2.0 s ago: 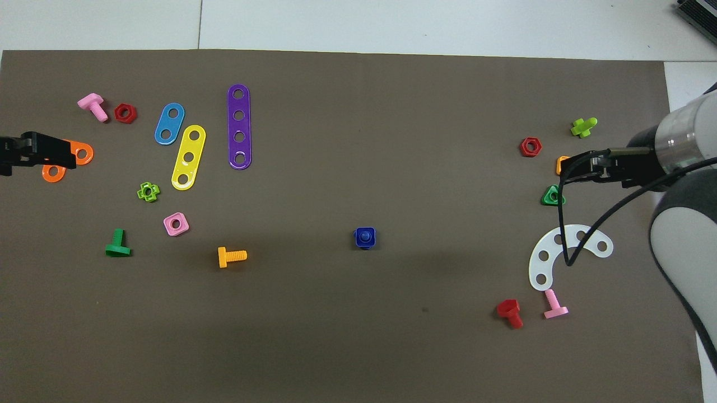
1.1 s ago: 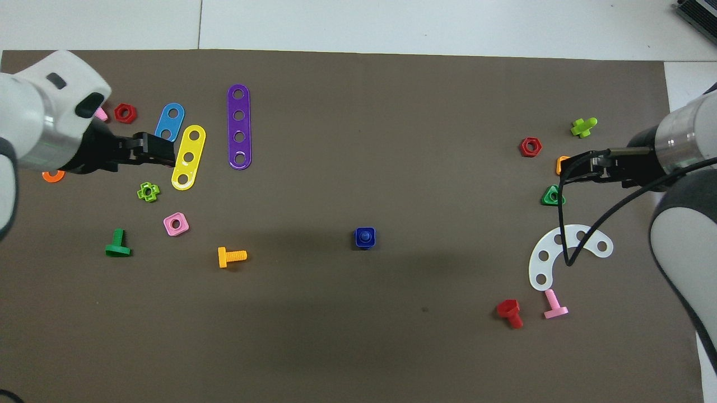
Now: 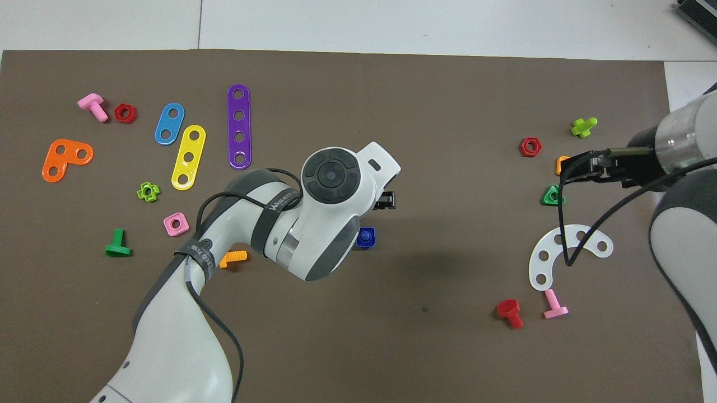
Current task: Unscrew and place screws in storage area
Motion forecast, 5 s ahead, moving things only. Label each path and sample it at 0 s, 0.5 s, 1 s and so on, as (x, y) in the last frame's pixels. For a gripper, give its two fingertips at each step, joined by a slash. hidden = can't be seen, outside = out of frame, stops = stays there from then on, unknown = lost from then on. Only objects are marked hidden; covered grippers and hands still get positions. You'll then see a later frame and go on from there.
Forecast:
blue square nut: (365, 238) hidden hidden hidden hidden hidden hidden hidden hidden hidden (224, 175)
robot's left gripper: (379, 200)/(340, 200) (383, 232)/(348, 228) (376, 235)/(354, 232) (375, 231)/(354, 228) (375, 230)/(354, 227) (379, 230)/(350, 226) (377, 230)/(353, 226) (374, 230)/(356, 228) (376, 226)/(357, 223) (331, 182)/(311, 182) (218, 169)/(198, 169)
robot's right gripper: (623, 180)/(565, 178) (623, 180)/(565, 178) (623, 180)/(565, 178) (623, 180)/(565, 178) (623, 180)/(565, 178) (623, 180)/(565, 178) (623, 180)/(565, 178) (623, 180)/(565, 178) (620, 182)/(563, 180) (625, 182)/(568, 180) (546, 177)/(492, 175)

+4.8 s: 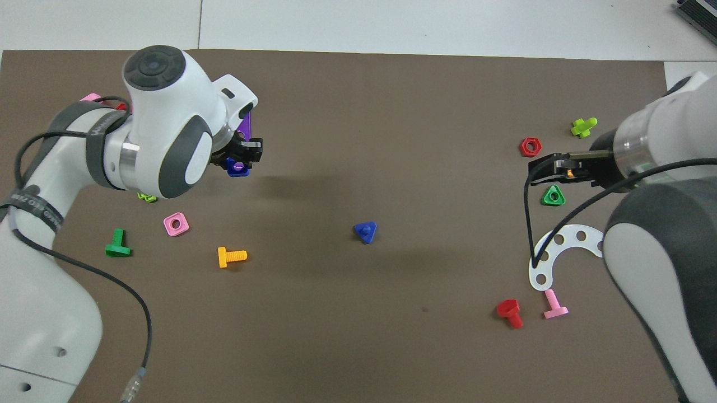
blue square nut: (237, 167) (202, 188) (206, 197) (213, 195) stops
blue triangle-head screw: (365, 232) (365, 232) (365, 232) (365, 232) hidden hidden hidden (442, 207) (497, 194) (515, 190) (516, 191)
robot's left gripper: (252, 162)/(231, 163) (211, 189)/(192, 189) (214, 194)/(195, 194) (219, 188)/(200, 189) (218, 176)/(178, 178) (107, 179)/(61, 182) (48, 158)/outside (66, 166)/(3, 165) (70, 166)/(7, 166) (74, 165)/(12, 165) (75, 161)/(13, 160)
robot's right gripper: (593, 180)/(537, 178) (480, 174)/(430, 172) (406, 184)/(361, 182) (385, 201)/(344, 201) (382, 225)/(347, 227) (374, 225)/(356, 227) (387, 210)/(379, 210) (457, 197)/(449, 196) (516, 184)/(508, 183) (530, 181)/(522, 179) (528, 182)/(520, 180)

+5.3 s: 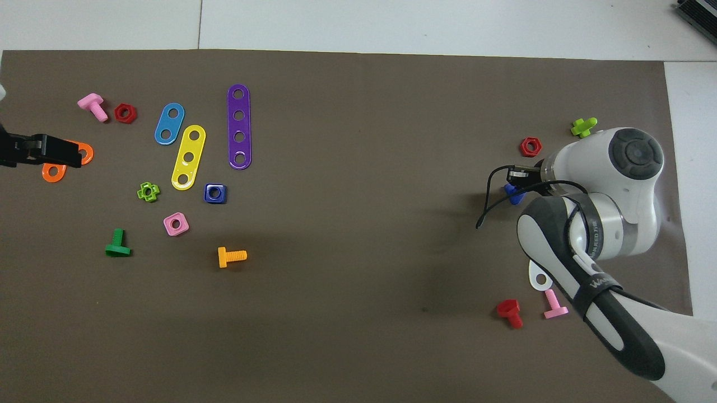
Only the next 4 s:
robot's right gripper: (526, 186)/(518, 185) (543, 181)/(515, 176) (594, 155)/(544, 151) (629, 149)/(572, 151) (647, 165)/(586, 168) (643, 175)/(582, 179) (642, 176)/(581, 180) (632, 182)/(573, 185) (634, 182)/(574, 185)

